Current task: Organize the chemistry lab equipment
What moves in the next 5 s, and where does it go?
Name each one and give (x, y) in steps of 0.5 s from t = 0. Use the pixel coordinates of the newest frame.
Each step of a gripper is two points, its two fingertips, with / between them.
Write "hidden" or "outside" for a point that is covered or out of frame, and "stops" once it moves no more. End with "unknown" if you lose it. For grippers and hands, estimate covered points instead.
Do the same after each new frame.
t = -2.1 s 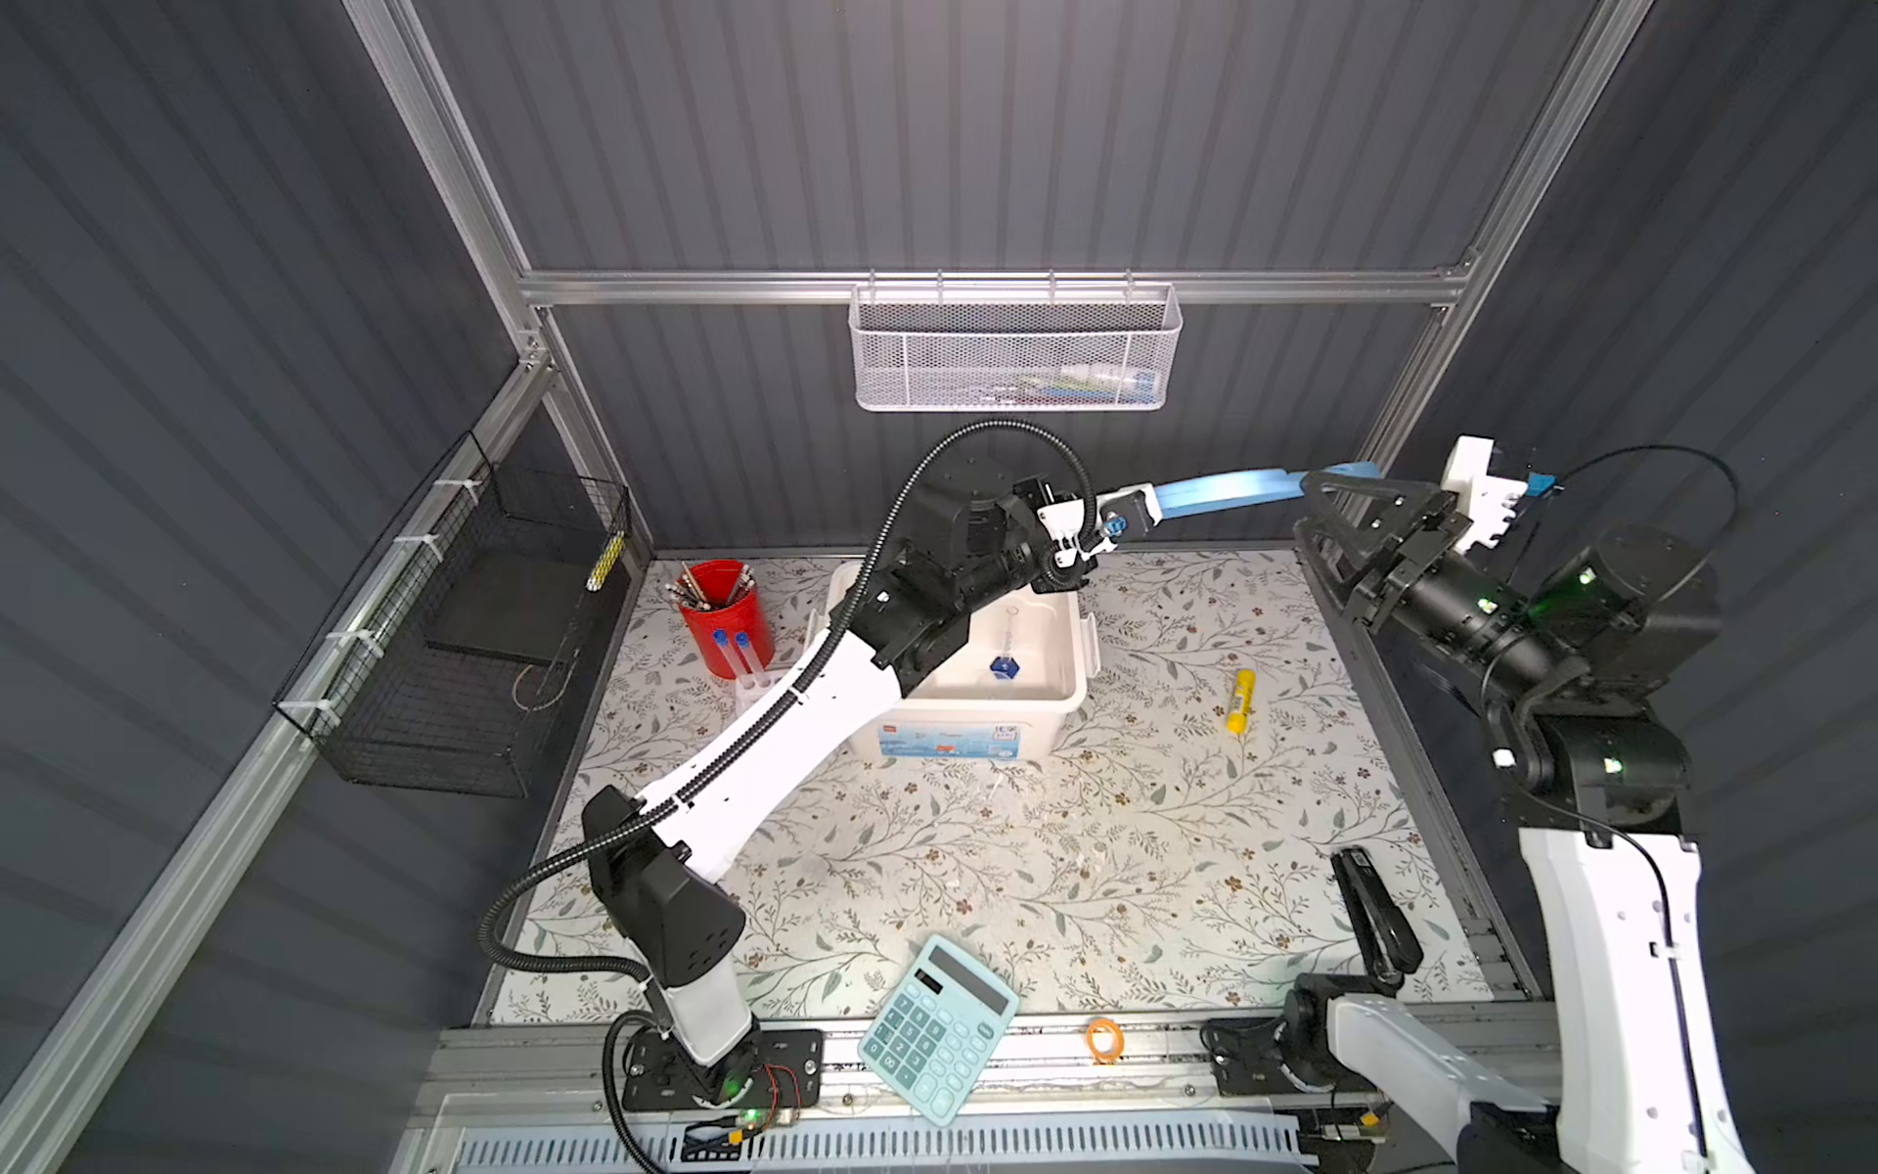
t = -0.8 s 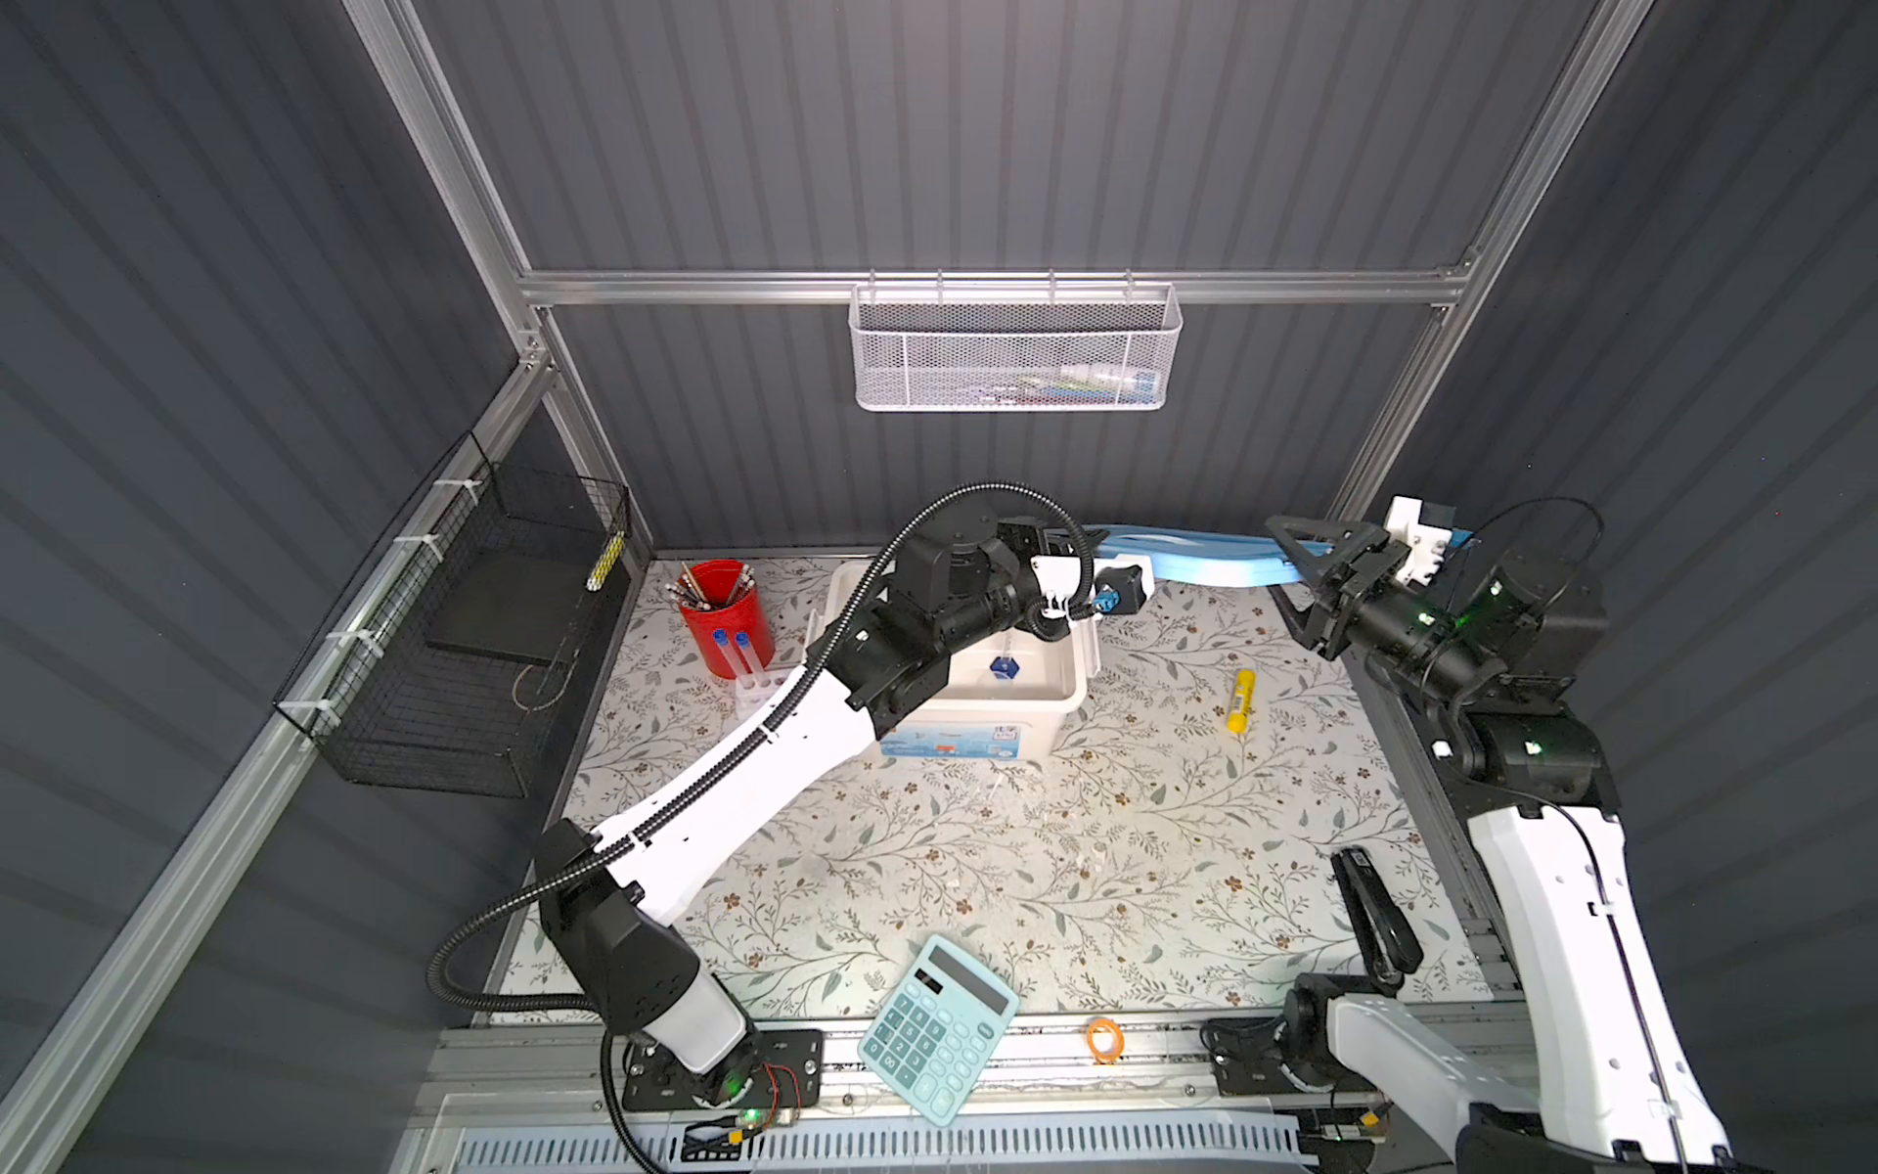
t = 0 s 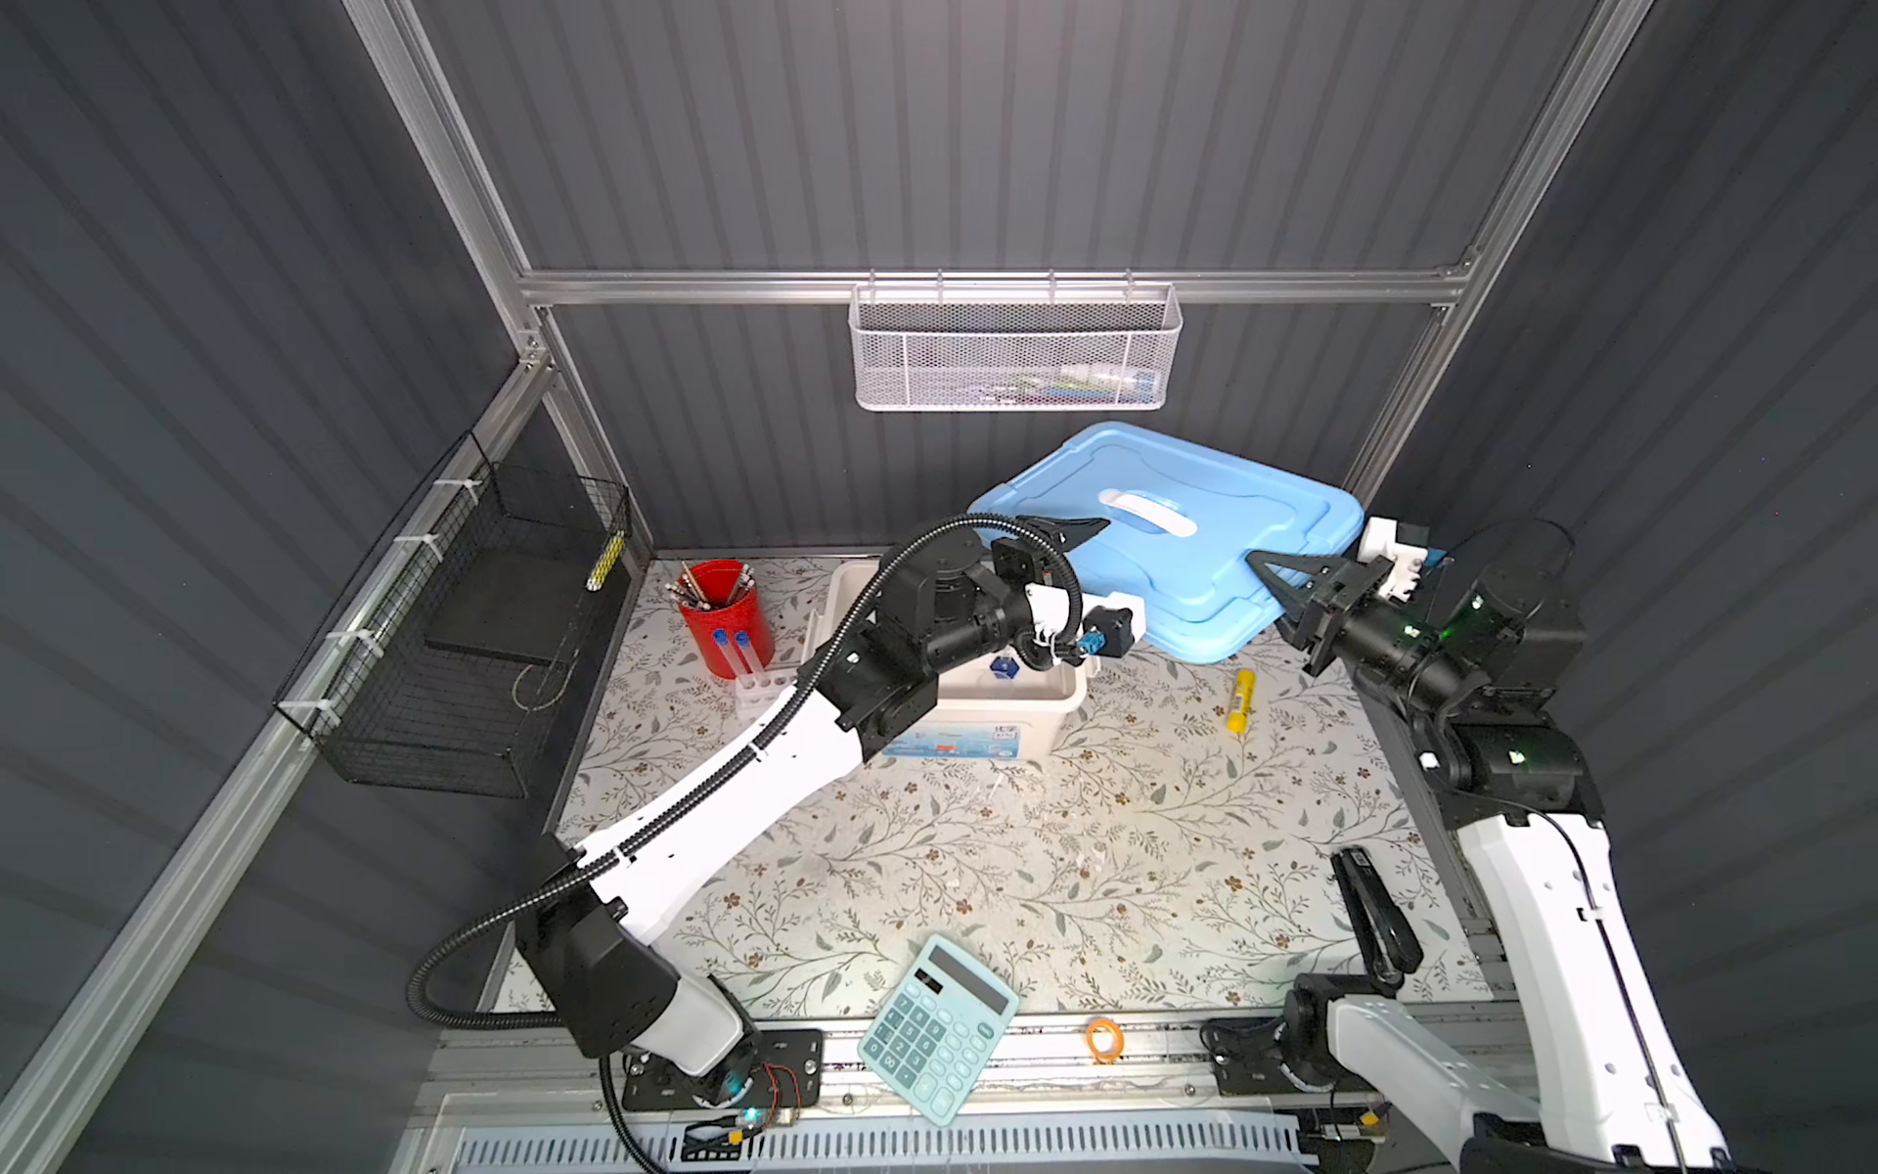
blue plastic lid with white handle: (1162, 534) (1171, 540) (1136, 552) (1040, 598) (978, 608) (953, 611) (956, 615) (971, 613) (983, 608) (990, 595) (984, 580)
left gripper: (1112, 522)/(1098, 581) (1083, 519)/(1068, 587) (1030, 549)/(986, 522) (900, 500)/(877, 530) (842, 523)/(830, 564) (839, 532)/(830, 567) (864, 544)/(853, 580) (908, 569)/(892, 601) stops
right gripper: (1244, 555)/(1271, 599) (1238, 552)/(1268, 599) (1224, 569)/(1253, 608) (1130, 595)/(1162, 626) (1069, 599)/(1102, 625) (1044, 599)/(1077, 623) (1047, 603)/(1080, 627) (1061, 604)/(1093, 628) (1071, 601)/(1102, 624) (1079, 585)/(1109, 609) (1075, 569)/(1107, 595)

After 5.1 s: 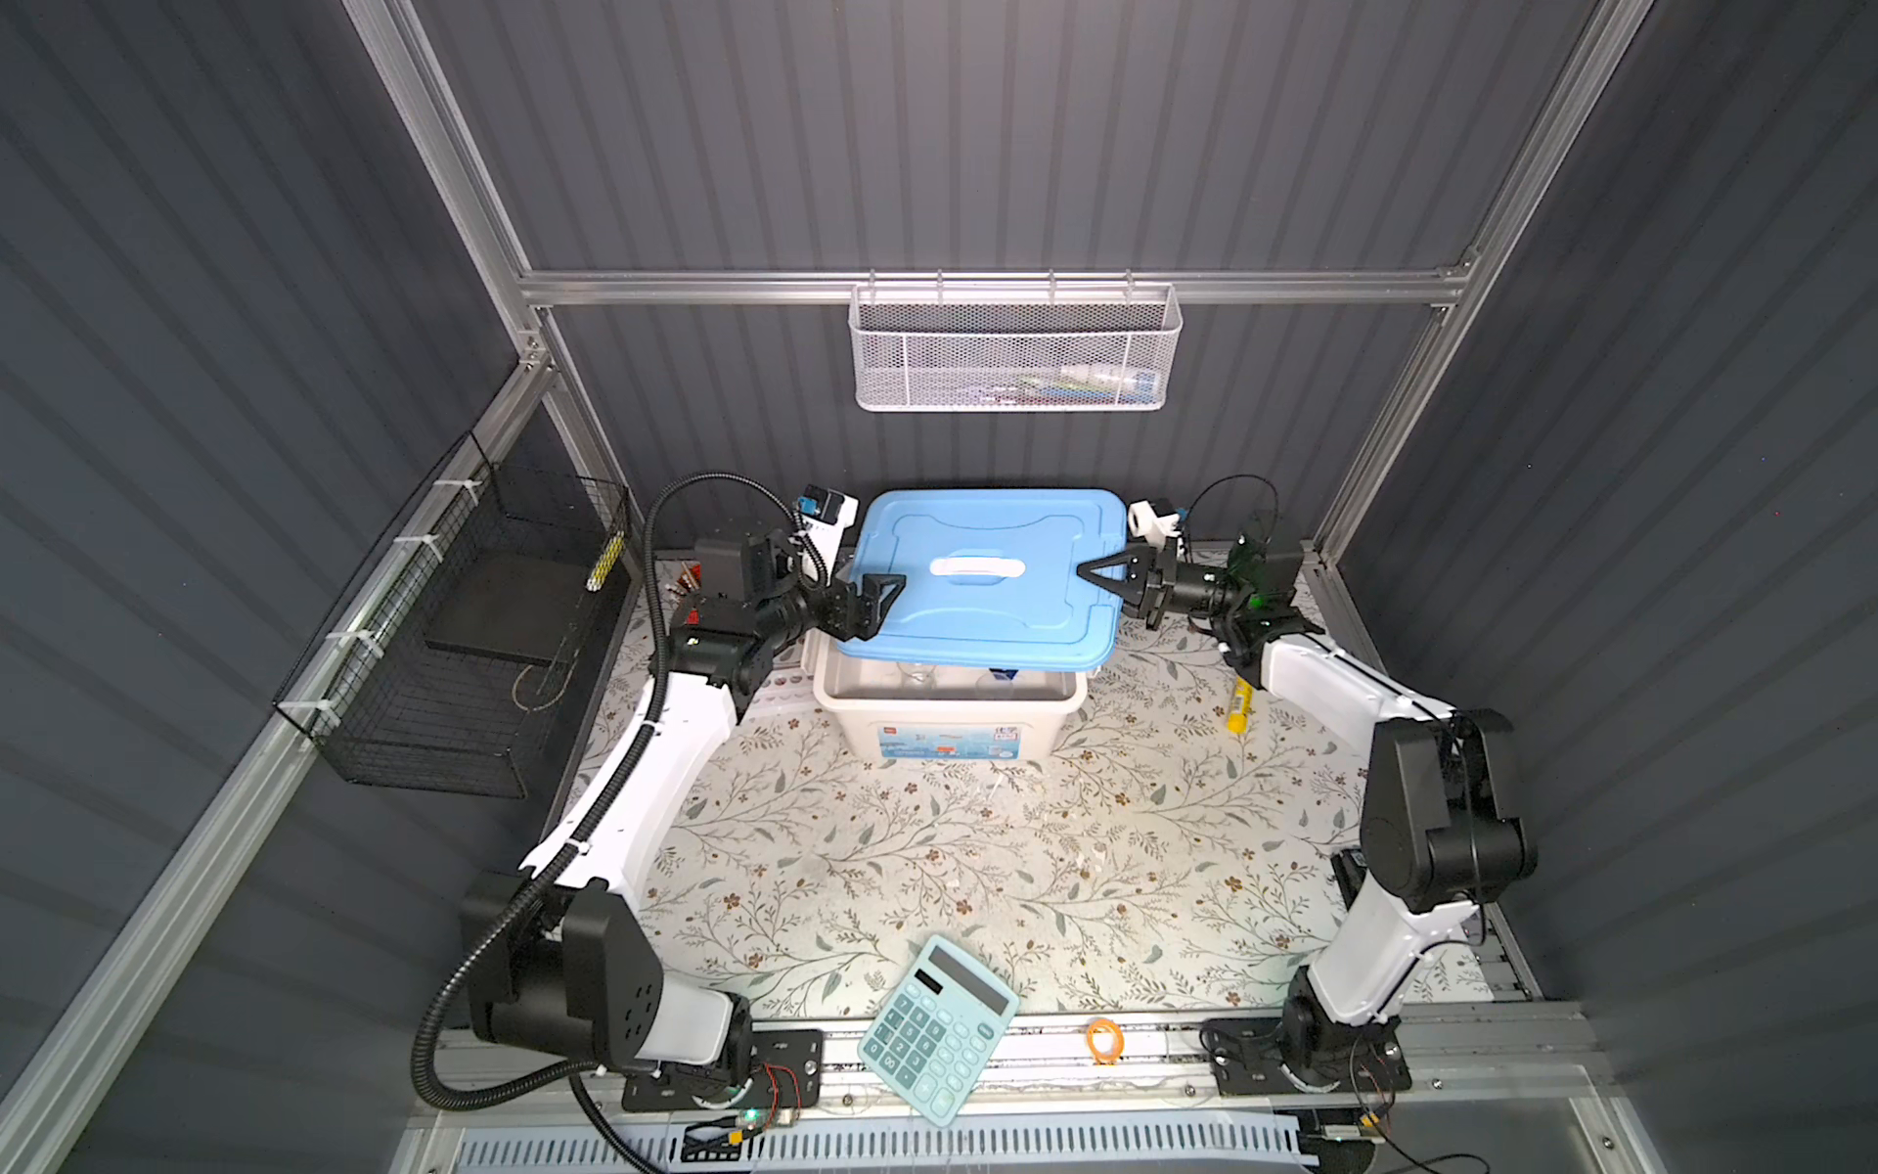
blue plastic lid with white handle: (983, 578) (963, 598) (951, 612) (953, 620) (957, 628) stops
left gripper: (907, 578)/(892, 608) (905, 576)/(888, 608) (904, 575)/(886, 608) (906, 580)/(890, 610) (916, 587)/(898, 616) (929, 599)/(910, 627) (942, 610)/(921, 637) (947, 614)/(927, 641) stops
right gripper: (1074, 566)/(1106, 593) (1056, 585)/(1088, 608) (1045, 599)/(1077, 620) (1047, 608)/(1079, 629) (1051, 616)/(1083, 637) (1062, 610)/(1093, 635) (1074, 605)/(1103, 634) (1087, 610)/(1107, 638) (1097, 617)/(1113, 642) (1103, 625)/(1121, 649) (1124, 612)/(1141, 633)

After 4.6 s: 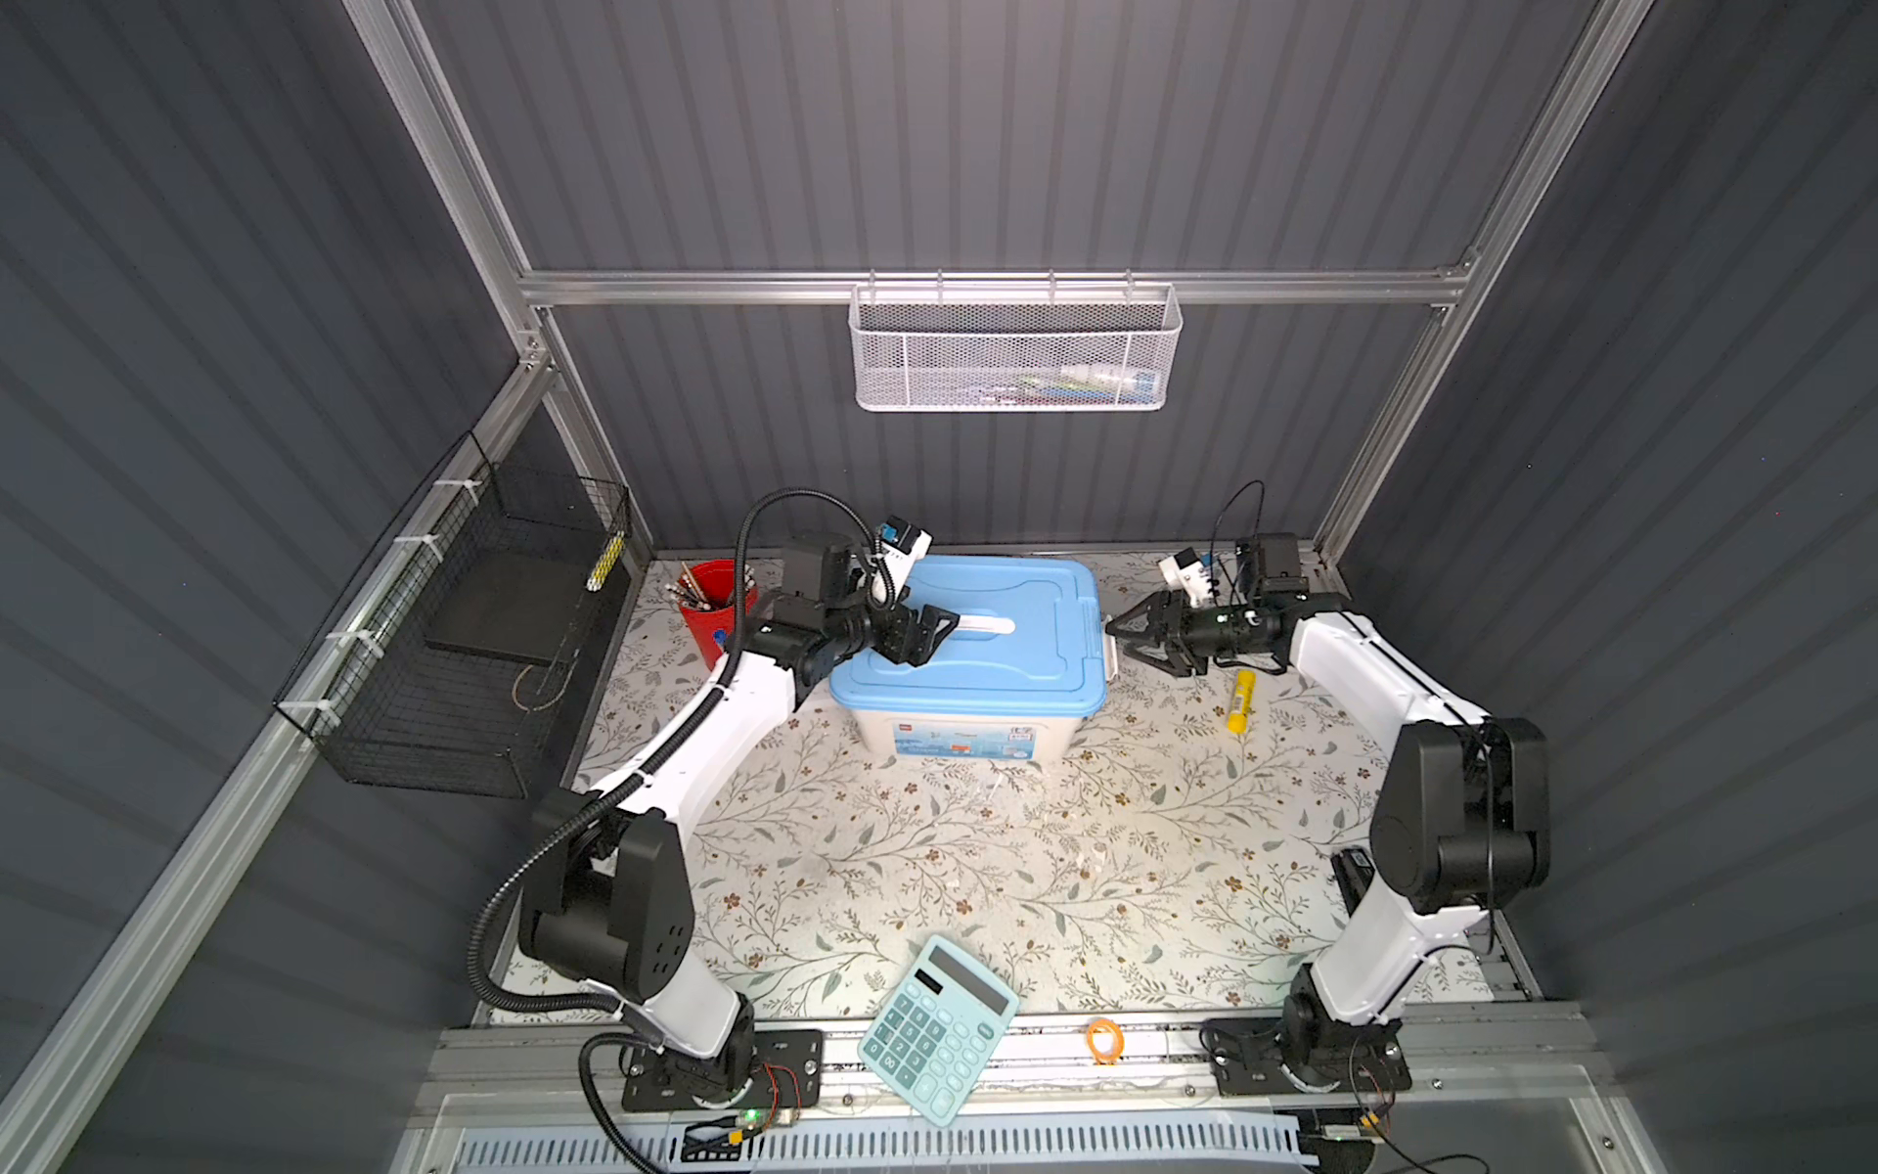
right gripper: (1103, 625)/(1121, 649) (1127, 610)/(1144, 631) (1116, 616)/(1133, 637) (1094, 628)/(1118, 646) (1080, 623)/(1113, 644) (1073, 623)/(1109, 646) (1074, 625)/(1103, 644) (1072, 625)/(1094, 641) (1073, 621)/(1089, 638) stops

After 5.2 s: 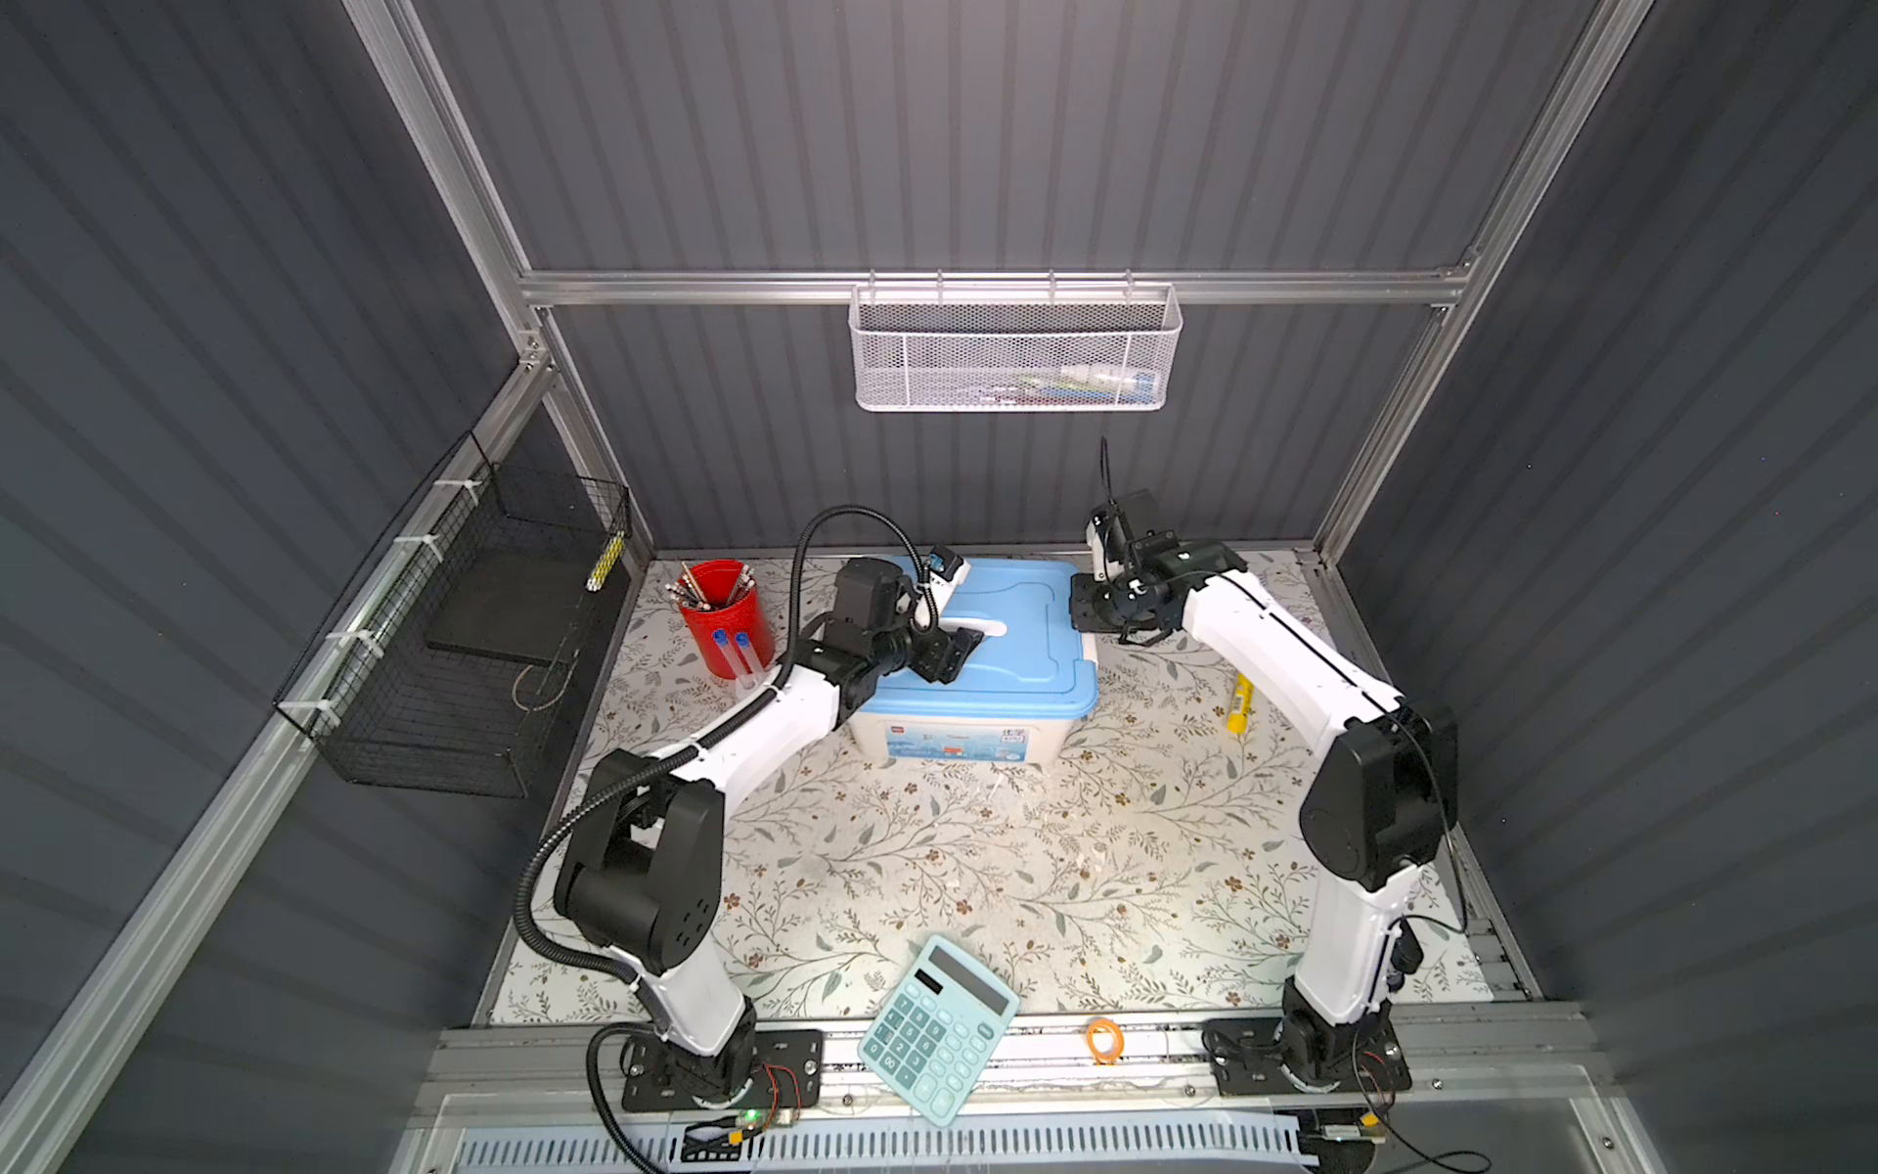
left gripper: (983, 634)/(962, 660) (974, 599)/(957, 628) (888, 561)/(874, 591) (842, 561)/(830, 587) (847, 566)/(836, 592) (869, 577)/(860, 600) (872, 587)/(860, 608) (874, 610)/(866, 631) (836, 605)/(827, 625) (857, 613)/(848, 631) (872, 619)/(860, 637)
right gripper: (1071, 605)/(1077, 628) (1071, 605)/(1077, 628) (1042, 623)/(1052, 652) (989, 643)/(1006, 678) (1005, 635)/(1022, 670) (1034, 628)/(1049, 663) stops

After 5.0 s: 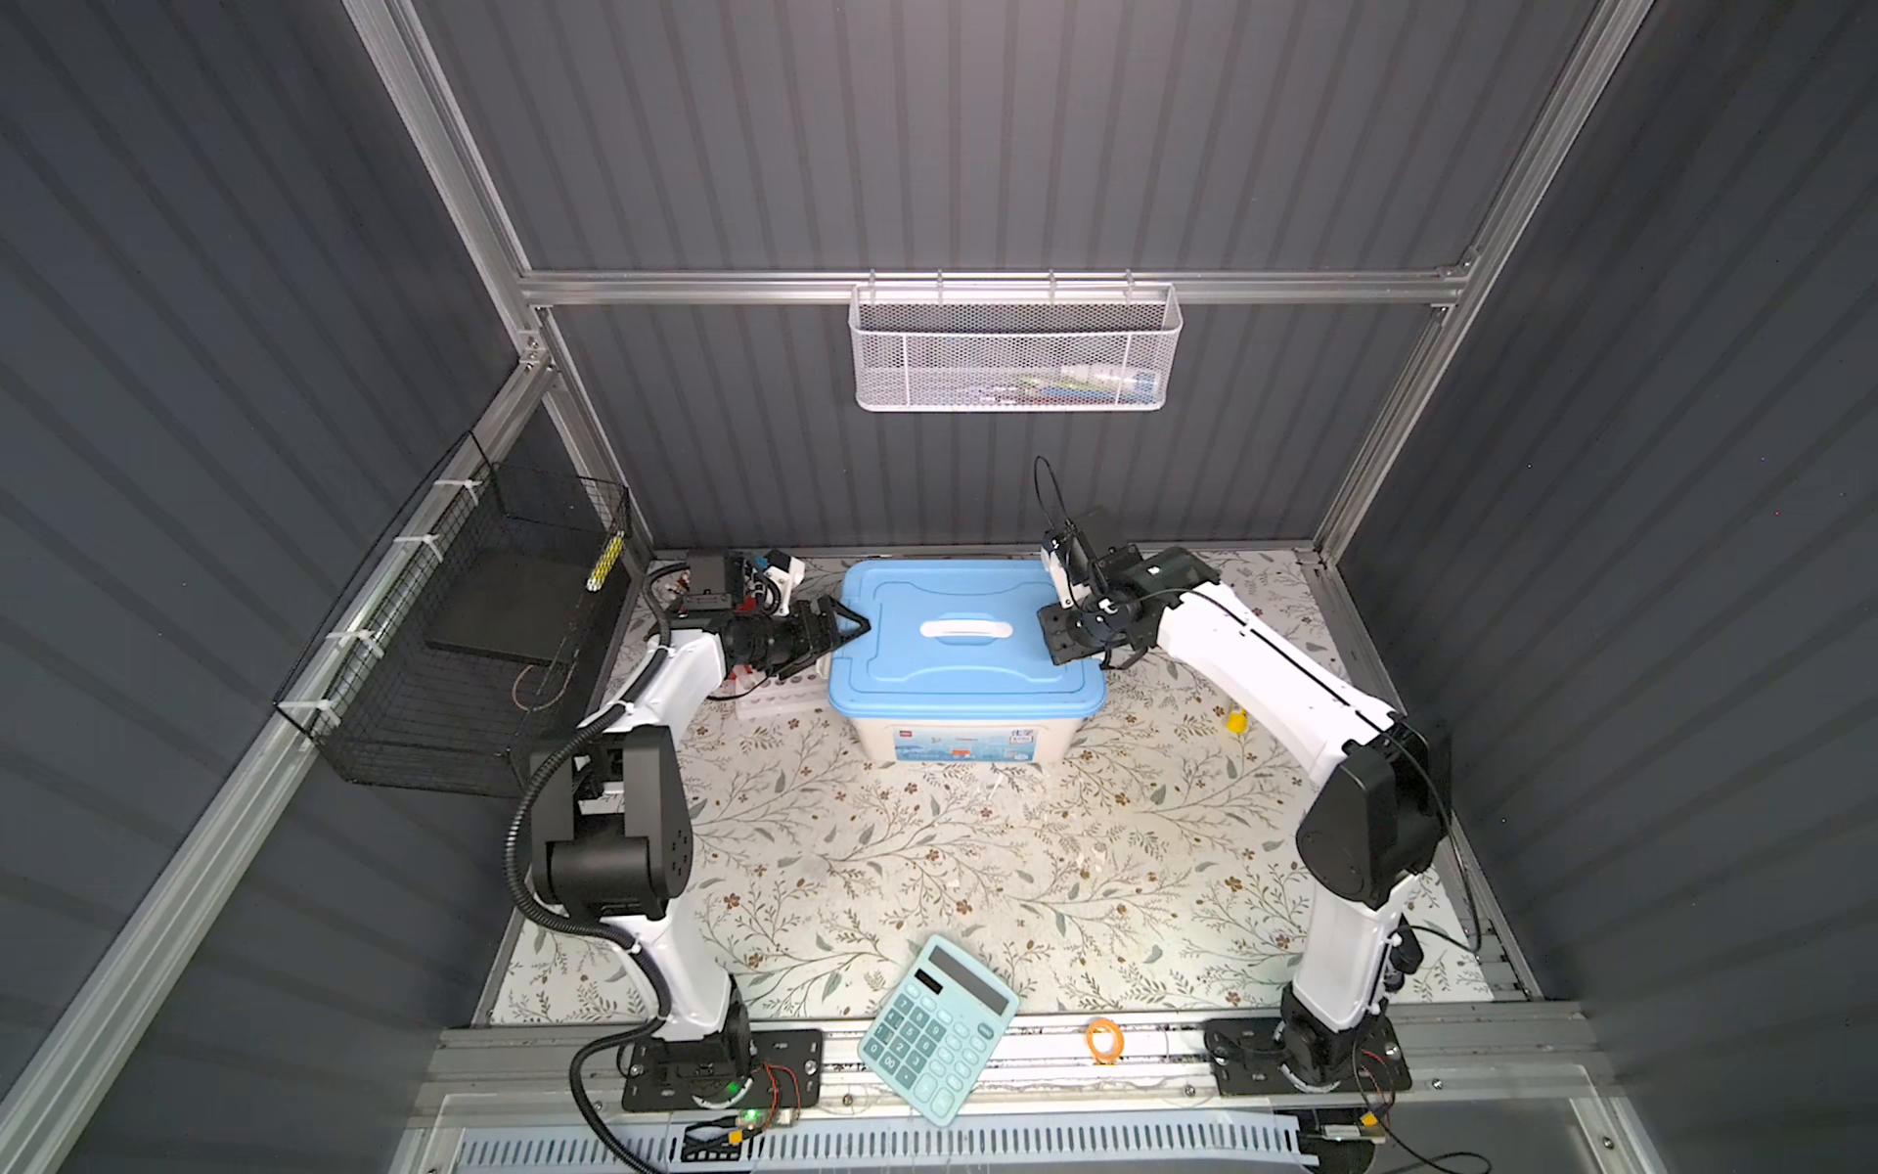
left gripper: (872, 619)/(860, 637) (867, 619)/(856, 636) (857, 617)/(849, 632) (852, 612)/(843, 628) (848, 610)/(839, 628) (852, 611)/(842, 628) (861, 613)/(849, 628) (860, 613)/(851, 630) (871, 613)/(863, 631) (823, 597)/(821, 629) (753, 691)/(681, 729)
right gripper: (1039, 625)/(1053, 663) (1040, 625)/(1055, 663) (1042, 625)/(1056, 663) (1042, 625)/(1056, 663) (1042, 625)/(1056, 663) (1042, 625)/(1056, 663) (1042, 625)/(1056, 663) (1042, 625)/(1056, 663) (1042, 625)/(1056, 663) (1063, 611)/(1075, 656) (1183, 650)/(1178, 694)

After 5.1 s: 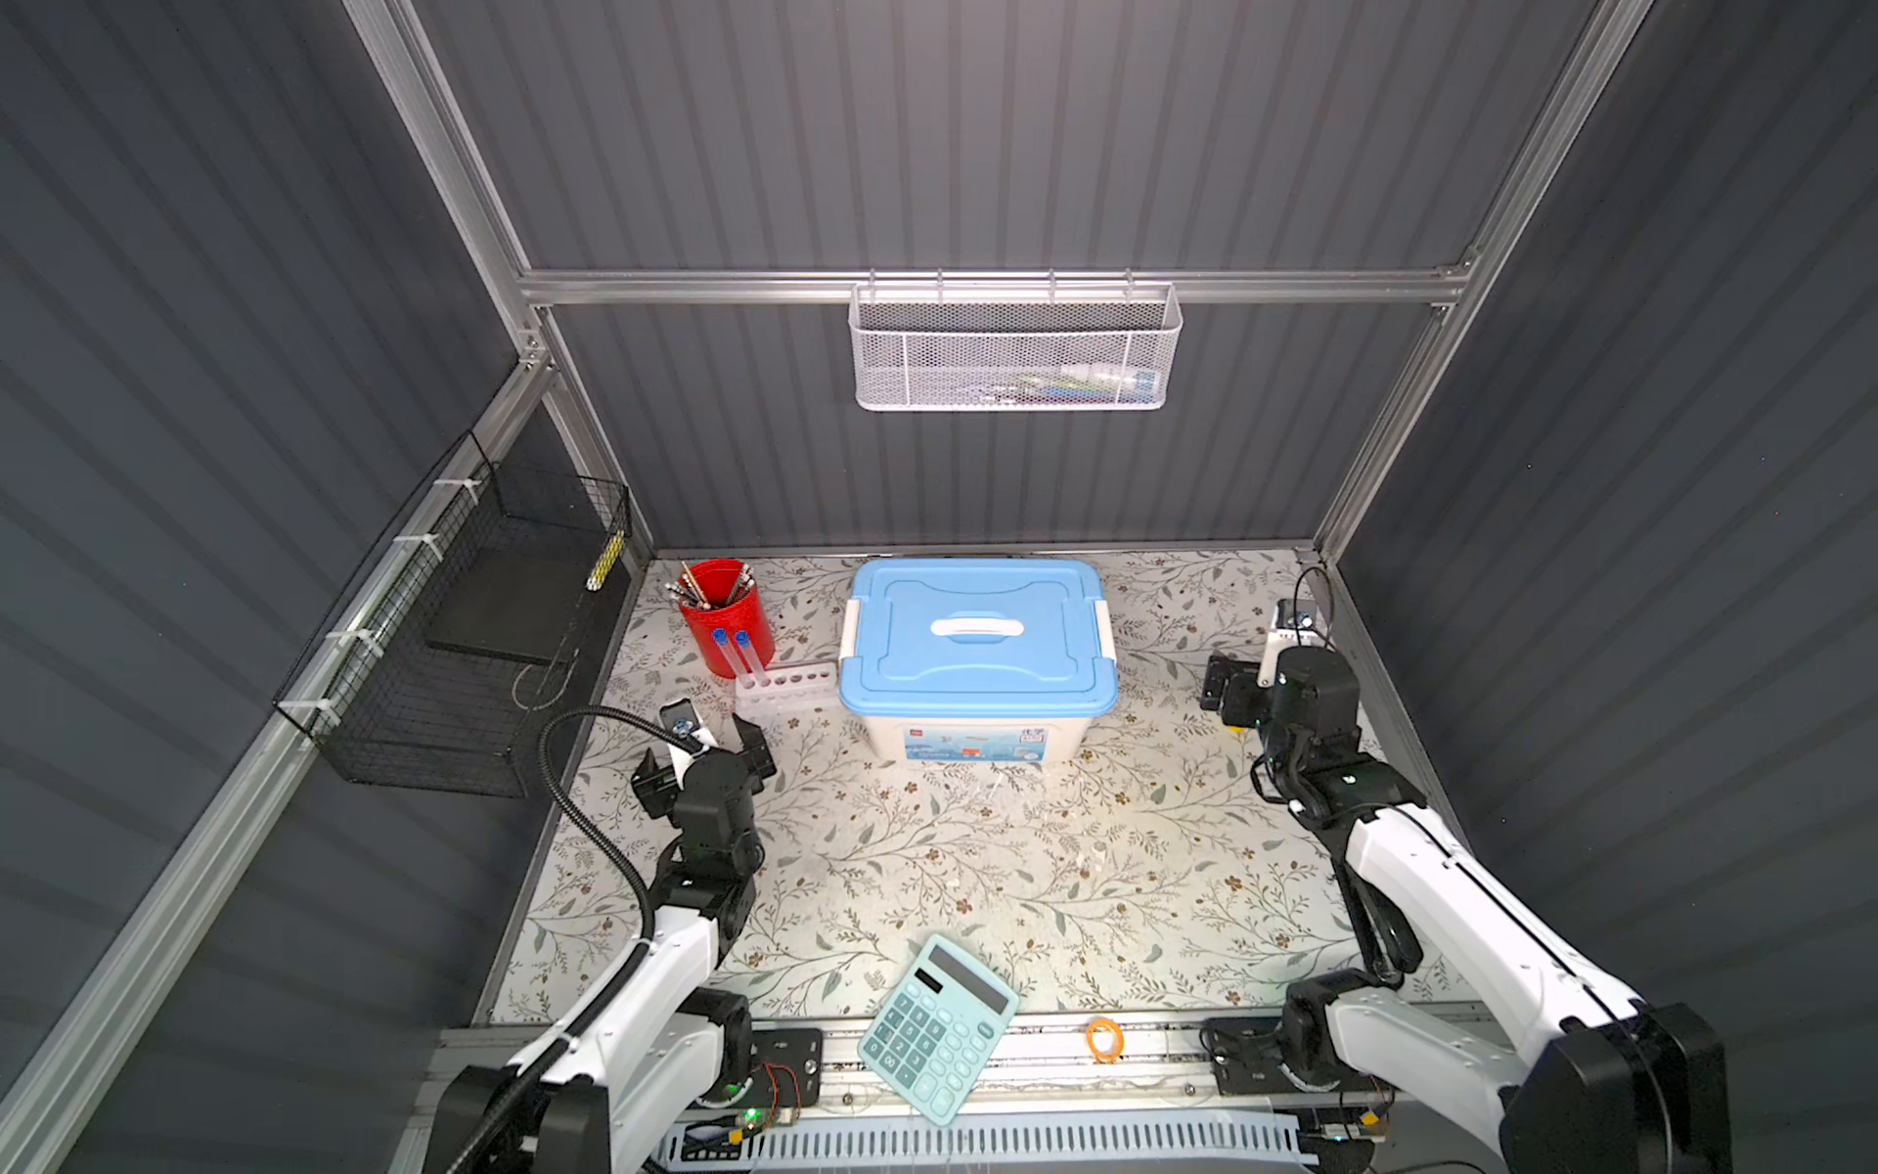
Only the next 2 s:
left gripper: (739, 716)/(648, 754) (772, 722)/(687, 741) (804, 699)/(719, 707) stops
right gripper: (1212, 660)/(1203, 704) (1225, 688)/(1214, 728) stops

